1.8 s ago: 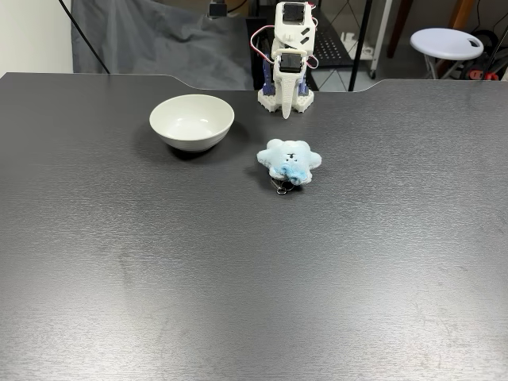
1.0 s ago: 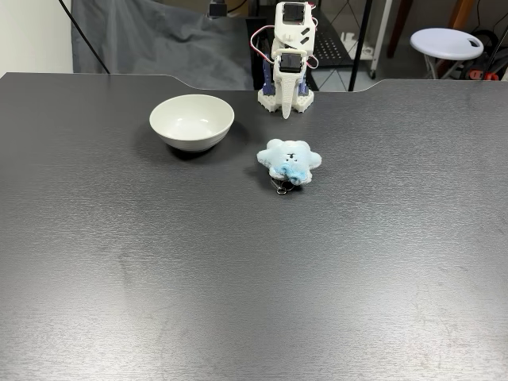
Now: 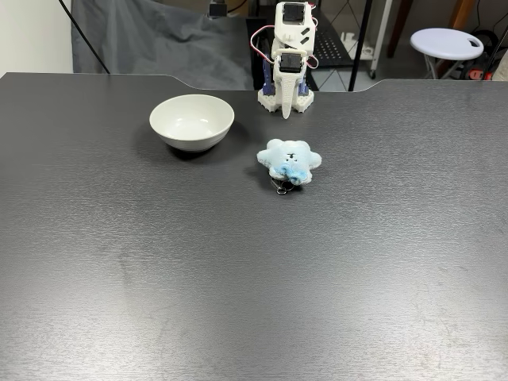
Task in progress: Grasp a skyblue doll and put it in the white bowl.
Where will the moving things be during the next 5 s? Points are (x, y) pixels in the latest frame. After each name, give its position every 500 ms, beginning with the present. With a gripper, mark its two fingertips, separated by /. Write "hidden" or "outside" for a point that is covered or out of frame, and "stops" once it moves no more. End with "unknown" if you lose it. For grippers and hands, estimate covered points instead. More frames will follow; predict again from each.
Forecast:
gripper: (285, 119)/(285, 119) (285, 119)/(285, 119) (285, 118)/(285, 118) (291, 49)/(291, 49) outside (288, 85)/(288, 86) (285, 114)/(286, 116) (284, 119)/(285, 123) (283, 117)/(306, 147) (283, 117)/(331, 137) (283, 118)/(334, 133)

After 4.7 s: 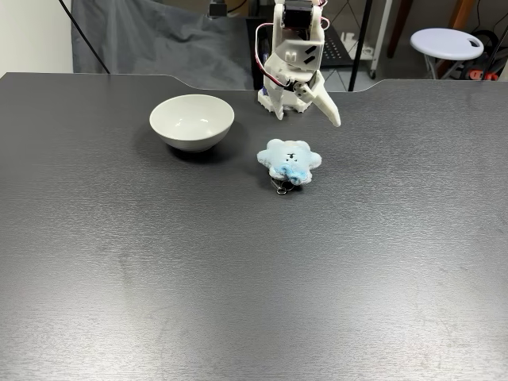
sky blue plush doll: (290, 162) (289, 162) (289, 161) (289, 161) (287, 160) (282, 157) (288, 137) (261, 116) (184, 96) (173, 99) (185, 107)
gripper: (283, 117)/(334, 133) (279, 133)/(328, 149) (259, 150)/(304, 170) (264, 150)/(309, 170) (275, 150)/(323, 167) (275, 151)/(289, 156) (278, 134)/(291, 138) (243, 115)/(251, 119) (164, 82)/(158, 84) (185, 102)/(182, 107) (192, 103)/(190, 108)

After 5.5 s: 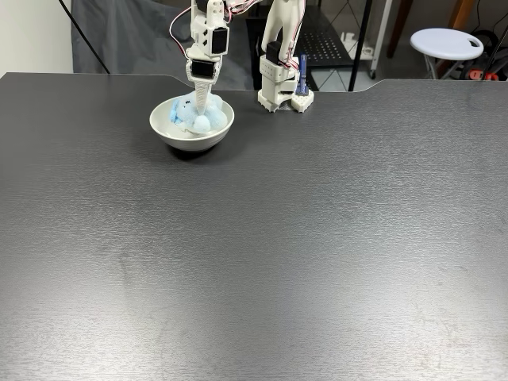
sky blue plush doll: (198, 113) (196, 117) (195, 121) (194, 125) stops
gripper: (204, 109)/(202, 115) (204, 108)/(199, 122) (194, 94)/(184, 109) outside outside outside (299, 33)/(299, 29) (294, 99)/(294, 99) (294, 103)/(294, 103) (291, 119)/(291, 119) (291, 119)/(291, 119)

